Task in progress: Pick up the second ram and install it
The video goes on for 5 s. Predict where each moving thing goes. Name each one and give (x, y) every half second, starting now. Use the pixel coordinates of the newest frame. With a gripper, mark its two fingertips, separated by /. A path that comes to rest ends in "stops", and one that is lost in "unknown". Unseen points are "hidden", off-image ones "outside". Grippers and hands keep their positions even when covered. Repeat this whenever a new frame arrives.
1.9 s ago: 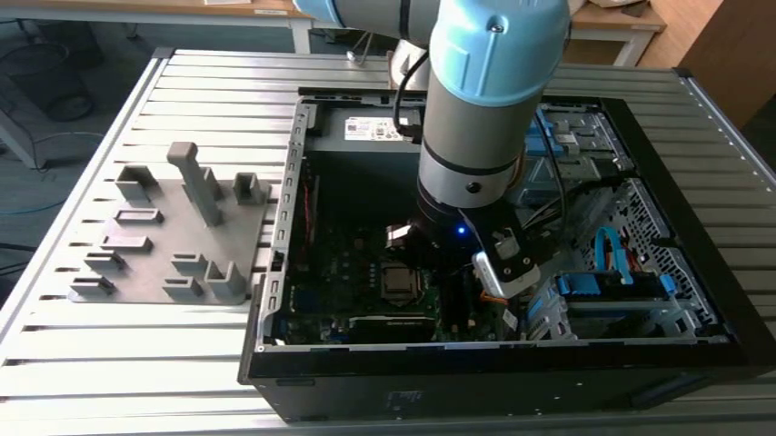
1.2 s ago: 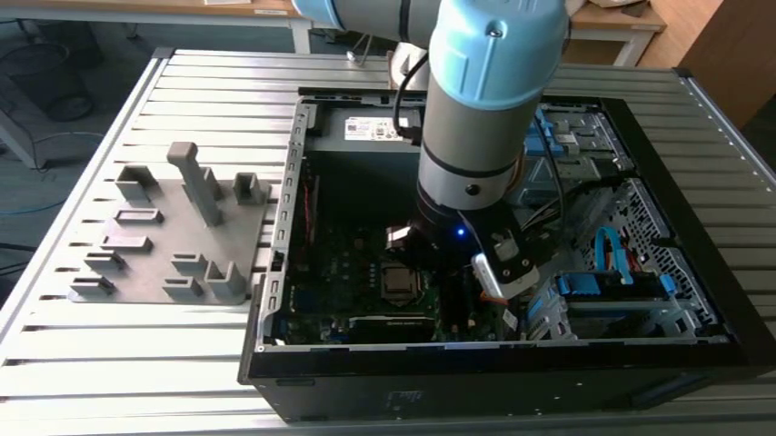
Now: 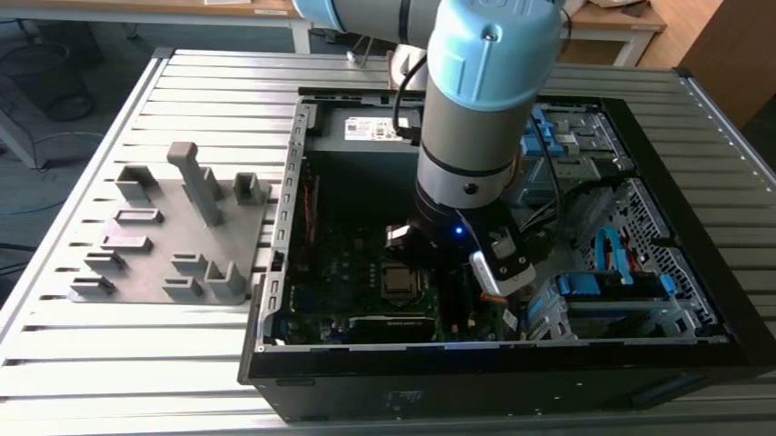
gripper: (438, 279)/(434, 279) (437, 273)/(434, 273) (437, 268)/(434, 268) (437, 265)/(434, 265) (437, 263)/(434, 262) (438, 262)/(435, 262) (440, 263)/(436, 263) (446, 264)/(443, 264) (449, 267)/(446, 267) stops

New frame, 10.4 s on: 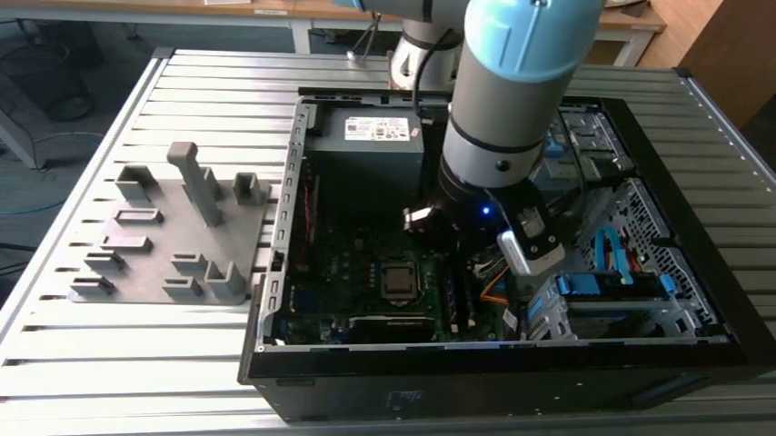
gripper: (460, 263)/(446, 263) (460, 252)/(452, 252) (457, 246)/(457, 246) (457, 246)/(457, 246) (457, 246)/(457, 246) (457, 245)/(457, 245) (455, 244)/(455, 244) (452, 239)/(452, 239) (449, 234)/(449, 234) stops

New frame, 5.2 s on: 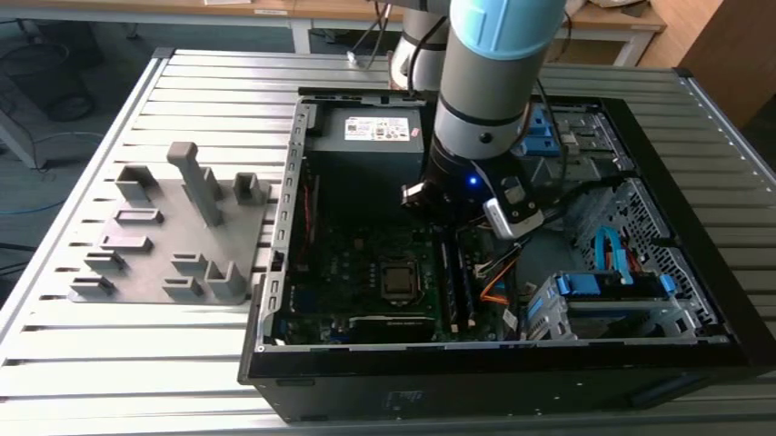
gripper: (446, 238)/(446, 238) (445, 240)/(445, 240) (446, 236)/(446, 236) (447, 242)/(447, 242) (449, 255)/(449, 255) (451, 268)/(451, 268) (452, 276)/(451, 276) (451, 279)/(451, 279) (451, 280)/(451, 280) (452, 276)/(452, 276) (453, 269)/(453, 269)

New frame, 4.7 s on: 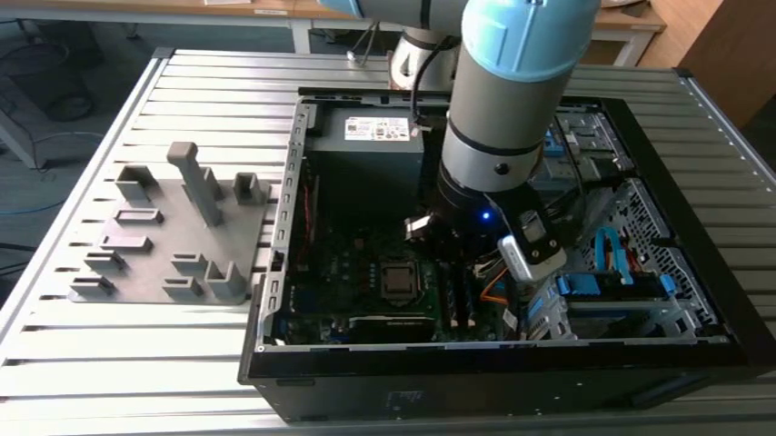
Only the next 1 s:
gripper: (453, 273)/(453, 273) (452, 262)/(452, 262) (451, 252)/(451, 252)

